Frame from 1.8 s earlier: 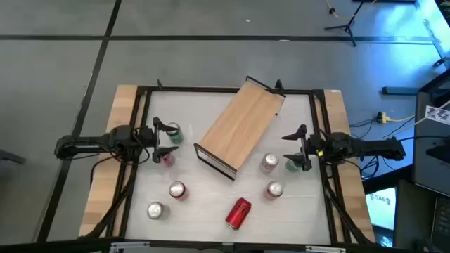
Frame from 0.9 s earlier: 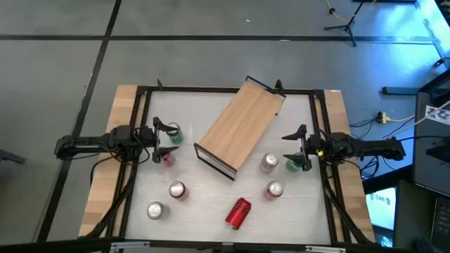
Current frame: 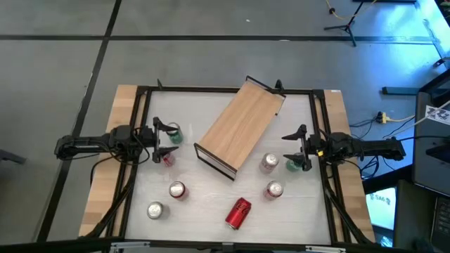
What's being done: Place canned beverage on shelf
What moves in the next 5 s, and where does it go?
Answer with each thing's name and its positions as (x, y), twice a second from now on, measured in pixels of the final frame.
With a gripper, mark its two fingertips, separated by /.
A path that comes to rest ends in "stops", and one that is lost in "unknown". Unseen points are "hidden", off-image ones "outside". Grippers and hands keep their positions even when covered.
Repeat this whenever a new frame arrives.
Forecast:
robot's right gripper: (283, 155)/(282, 139) (284, 158)/(281, 143) (296, 158)/(289, 142) (303, 156)/(297, 142) (300, 158)/(300, 143) (298, 162)/(299, 147) (298, 165)/(300, 150) (297, 166)/(299, 152) (298, 165)/(300, 153) (298, 164)/(299, 152) (297, 161)/(297, 148)

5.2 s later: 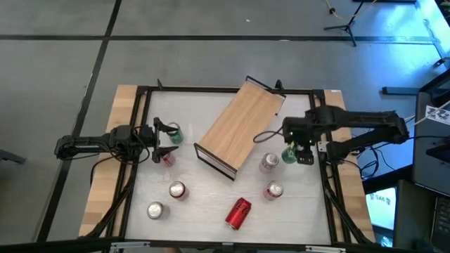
green soda can: (292, 153) (280, 134) (275, 117) (275, 106) (275, 95) (273, 96) (271, 98) stops
robot's right gripper: (297, 156)/(297, 143) (284, 137)/(283, 125) (280, 119)/(281, 107) (282, 107)/(285, 96) (279, 98)/(283, 86) (274, 101)/(277, 89) stops

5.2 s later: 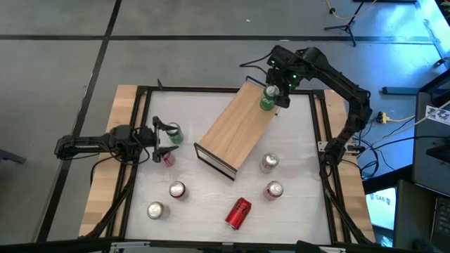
robot's left gripper: (178, 129)/(178, 146) (166, 115)/(167, 132) (173, 103)/(177, 118) (179, 107)/(189, 119) (170, 112)/(182, 123) (170, 115)/(180, 126) (169, 119)/(177, 131) (169, 119)/(178, 132) (170, 122)/(179, 135) (172, 126)/(179, 136) (170, 126)/(180, 130)
robot's right gripper: (277, 101)/(282, 85) (286, 99)/(292, 82) (300, 113)/(305, 94) (290, 130)/(291, 110) (286, 138)/(284, 119) (284, 147)/(281, 130) stops

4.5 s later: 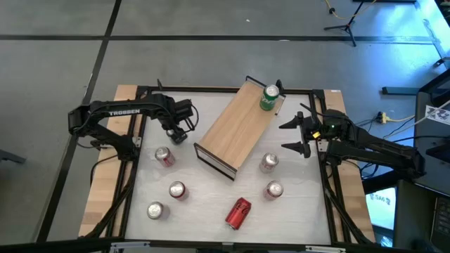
robot's left gripper: (172, 126)/(179, 136) (170, 126)/(180, 130) (171, 127)/(183, 127) (170, 127)/(184, 128) (169, 125)/(186, 127) (176, 120)/(190, 128) (179, 119)/(187, 132) (178, 122)/(185, 136) (175, 123)/(180, 138) stops

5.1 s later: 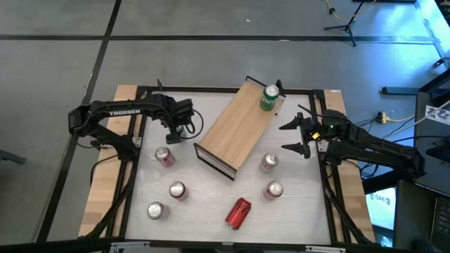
green soda can: (178, 131) (178, 131) (178, 131) (178, 131) (179, 131) (180, 131) (180, 131) (181, 131) (183, 125) (189, 112) (209, 101)
robot's left gripper: (176, 120)/(178, 135) (176, 122)/(178, 135) (176, 123)/(182, 133) (176, 123)/(182, 132) (176, 122)/(183, 135) (178, 121)/(181, 136) (179, 122)/(181, 137) (179, 124)/(180, 138) (181, 122)/(183, 134) (184, 101)/(187, 114) (202, 91)/(206, 103)

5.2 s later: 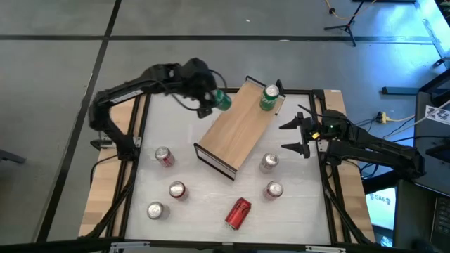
green soda can: (219, 99) (240, 98) (239, 103) (238, 106) (236, 107) (236, 107) (238, 106) stops
robot's left gripper: (214, 90)/(217, 103) (235, 89)/(238, 102) (232, 95)/(235, 107) (232, 98)/(235, 110) (234, 96)/(237, 110) (234, 96)/(237, 110) (238, 94)/(241, 108) (242, 88)/(246, 103) (239, 91)/(245, 104) (241, 93)/(245, 103) (244, 93)/(246, 104)

